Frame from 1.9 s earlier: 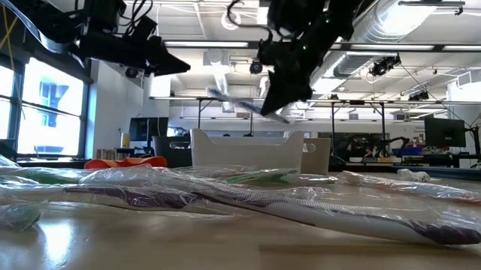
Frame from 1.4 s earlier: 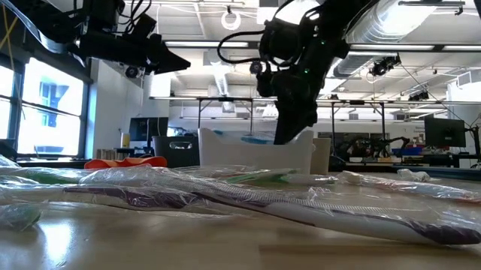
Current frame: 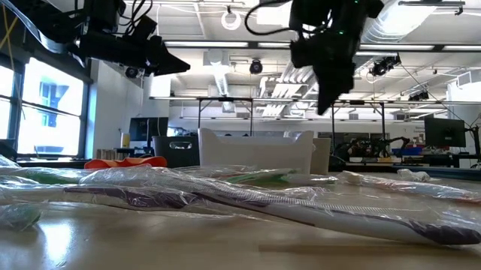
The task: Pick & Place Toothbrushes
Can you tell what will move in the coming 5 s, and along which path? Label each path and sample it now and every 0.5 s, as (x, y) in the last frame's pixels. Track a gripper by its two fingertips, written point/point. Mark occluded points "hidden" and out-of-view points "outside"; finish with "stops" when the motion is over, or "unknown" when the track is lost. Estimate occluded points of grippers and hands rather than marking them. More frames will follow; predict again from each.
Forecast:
white plastic bin: (256, 154) (256, 154) (253, 154) (245, 154) stops
robot's left gripper: (187, 69)/(191, 67) (187, 69)/(191, 67) (187, 69)/(191, 67) (187, 70)/(191, 68) (187, 70)/(191, 68) (187, 72)/(190, 70) (184, 78)/(188, 76) (181, 84)/(185, 84) stops
robot's right gripper: (317, 113)/(317, 113) (328, 145)/(328, 145) (313, 151)/(313, 151) (306, 149)/(306, 150) (344, 144)/(344, 144) (375, 140)/(375, 140) (384, 139)/(385, 139) (365, 136)/(365, 136) (383, 139)/(385, 139) (393, 160)/(412, 159) (418, 179)/(439, 177)

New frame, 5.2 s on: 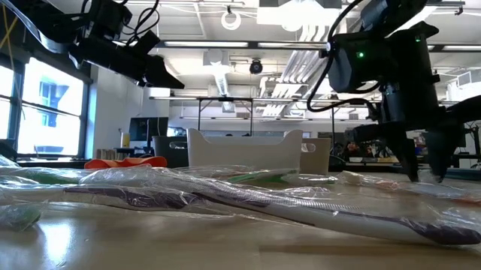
pale wrapped toothbrush: (420, 177) (416, 176) (427, 177) (422, 159) (391, 123) (340, 103) (301, 94) (301, 107) (302, 120) (302, 133) (304, 139)
robot's right gripper: (425, 185)/(445, 182) (430, 184)/(431, 184) (439, 182)/(440, 182) (446, 166)/(446, 166) (396, 129)/(397, 129) (346, 110)/(346, 110) (304, 101)/(305, 101) (303, 124)/(303, 124) (304, 137)/(304, 137) stops

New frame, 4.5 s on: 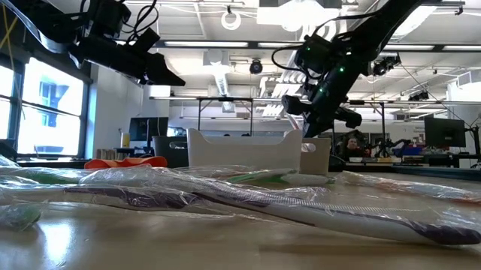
pale wrapped toothbrush: (302, 133) (304, 139) (306, 144) (308, 149) stops
robot's left gripper: (181, 83)/(185, 84) (181, 83)/(185, 84) (181, 83)/(185, 84) (181, 84)/(185, 84) (182, 80)/(186, 80) (182, 78)/(187, 78) (183, 77)/(187, 77) (184, 71)/(188, 70) (184, 65)/(189, 65) (184, 62)/(189, 59) (183, 76)/(188, 73)
robot's right gripper: (305, 139)/(305, 139) (305, 140)/(306, 140) (306, 142)/(313, 143) (296, 126)/(303, 130) (304, 100)/(306, 102) (332, 113)/(335, 115) (346, 103)/(350, 107) (413, 119)/(420, 121) (378, 110)/(383, 112) (356, 110)/(356, 110) (296, 85)/(296, 85)

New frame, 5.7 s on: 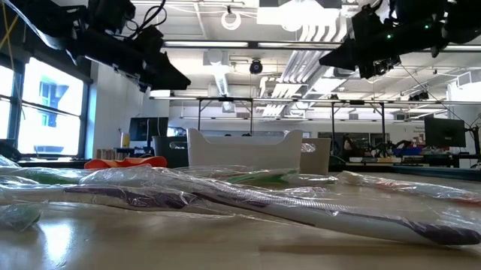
robot's left gripper: (187, 87)/(191, 83) (187, 93)/(188, 86) (186, 94)/(187, 87) (187, 88)/(188, 79) (173, 88)/(177, 83) (164, 100)/(167, 97) (190, 96)/(194, 88) (198, 98)/(198, 88) (194, 76)/(193, 70) (165, 128)/(158, 122) (124, 141)/(107, 129)
robot's right gripper: (319, 62)/(319, 62) (323, 66)/(323, 66) (323, 69)/(323, 69) (323, 69)/(323, 69) (323, 71)/(323, 71) (324, 73)/(324, 73) (324, 73)/(324, 73) (324, 75)/(324, 75) (326, 81)/(326, 81) (327, 85)/(327, 85) (329, 90)/(329, 90)

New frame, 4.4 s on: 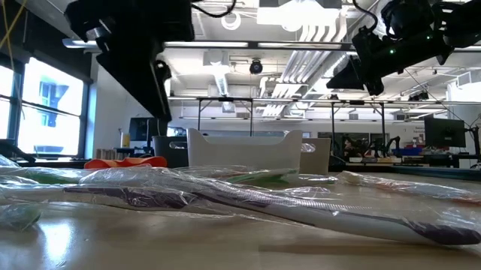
green wrapped toothbrush: (54, 178) (54, 178) (54, 178) (54, 178) (54, 178) (48, 176) (65, 139) (117, 90) (150, 92) (184, 95) (201, 101)
robot's left gripper: (171, 119)/(166, 114) (135, 140)/(122, 129) (111, 155)/(91, 146) (89, 172)/(69, 164) (75, 197)/(52, 194) (63, 199)/(54, 198) (78, 145)/(75, 144) (140, 87)/(140, 86) (173, 81)/(174, 81) (179, 98)/(180, 98) (199, 99)/(200, 99)
robot's right gripper: (327, 85)/(327, 85) (328, 88)/(328, 89) (331, 95)/(331, 95) (332, 97)/(332, 98) (333, 98)/(333, 99) (334, 100)/(334, 100) (334, 100)/(334, 101) (335, 103)/(335, 103) stops

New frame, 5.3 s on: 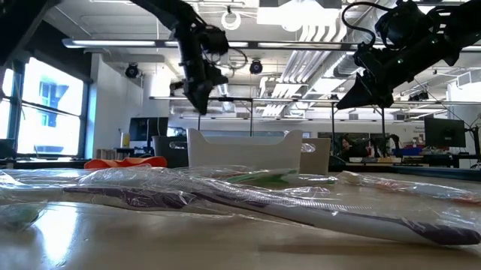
green wrapped toothbrush: (201, 110) (186, 127) (177, 140) hidden hidden hidden hidden hidden hidden hidden hidden
robot's left gripper: (200, 114)/(201, 114) (187, 132)/(188, 132) (182, 144)/(183, 144) (190, 147)/(191, 147) (190, 147)/(195, 148) (190, 147)/(195, 148) (189, 142)/(194, 143) (195, 100)/(199, 100) (183, 72)/(183, 69) (215, 50)/(216, 44) (237, 35)/(240, 26)
robot's right gripper: (338, 107)/(338, 107) (342, 113)/(342, 113) stops

